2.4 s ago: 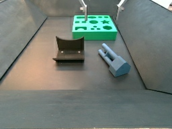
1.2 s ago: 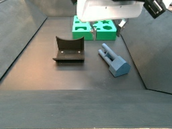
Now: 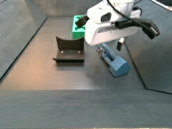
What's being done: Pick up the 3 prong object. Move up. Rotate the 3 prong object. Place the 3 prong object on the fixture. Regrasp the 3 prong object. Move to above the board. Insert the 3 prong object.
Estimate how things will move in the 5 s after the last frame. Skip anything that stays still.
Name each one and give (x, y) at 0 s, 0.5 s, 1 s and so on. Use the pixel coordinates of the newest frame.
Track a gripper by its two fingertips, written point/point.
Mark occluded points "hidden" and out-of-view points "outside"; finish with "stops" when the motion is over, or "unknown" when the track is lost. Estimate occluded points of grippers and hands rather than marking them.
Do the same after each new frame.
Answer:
blue three-prong object: (115, 61) (118, 60) (120, 60) (121, 59) (121, 58) (123, 55) (120, 49) (117, 45) (114, 44) (109, 44) (105, 44)
gripper: (101, 56)/(117, 50) (104, 61)/(118, 55) (107, 61)/(121, 55) (111, 58)/(117, 56) (111, 58)/(117, 56) (112, 54)/(118, 52) (109, 48)/(116, 46) (106, 44)/(114, 42) (105, 43)/(115, 43) (105, 42)/(115, 44) (106, 41)/(115, 45)

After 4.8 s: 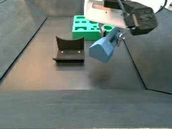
blue three-prong object: (106, 44) (104, 44) (103, 42) (103, 39) (104, 38) (105, 37) (107, 36) (109, 36) (110, 39) (109, 45) (107, 53)
gripper: (105, 42)/(115, 44) (106, 41)/(114, 45) (107, 41)/(113, 46) (109, 41)/(111, 46) (111, 41)/(109, 46) (112, 41)/(108, 45) (114, 42)/(106, 44) (115, 43)/(105, 44) (115, 43)/(105, 43) (113, 53)/(104, 54) (115, 61)/(99, 61)

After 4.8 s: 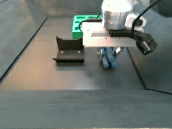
gripper: (112, 59)/(103, 59) (117, 58)/(97, 58) (119, 48)/(98, 48) (122, 39)/(100, 41) (119, 39)/(102, 45) (116, 38)/(105, 47) (112, 37)/(109, 48) (108, 37)/(113, 49) (105, 37)/(117, 48) (102, 38)/(120, 47) (100, 39)/(121, 45)

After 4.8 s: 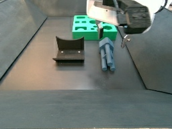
blue three-prong object: (107, 54) (107, 54) (107, 54) (107, 54) (107, 54) (107, 53) (109, 44) (110, 34) (113, 19) (113, 7) (100, 1)
gripper: (101, 39)/(121, 46) (100, 40)/(122, 44) (99, 42)/(122, 43) (99, 49)/(120, 49) (98, 58)/(118, 58) (102, 60)/(111, 61) (104, 52)/(113, 52) (105, 42)/(115, 43) (107, 28)/(118, 28) (105, 15)/(116, 16) (95, 8)/(106, 8)

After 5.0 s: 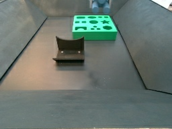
blue three-prong object: (100, 1) (91, 1) (81, 1) (71, 5) (69, 5) (70, 18) (70, 32) (70, 38) stops
gripper: (95, 8)/(106, 8) (85, 4)/(95, 4) (76, 9)/(87, 10) (65, 12)/(76, 13) (64, 12)/(74, 12) (65, 24)/(75, 24) (65, 41)/(74, 41) (60, 43)/(78, 42) (57, 30)/(78, 29) (55, 16)/(77, 15) outside

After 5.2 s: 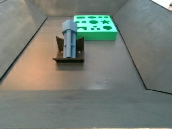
blue three-prong object: (70, 39) (70, 39) (70, 39) (70, 39) (70, 39) (70, 39) (70, 39) (69, 38) (69, 38) (61, 28) (55, 18)
gripper: outside outside outside outside outside outside (58, 11)/(80, 9) (60, 25)/(80, 24) (66, 33)/(74, 32) (56, 22)/(66, 21) (46, 7)/(57, 6)

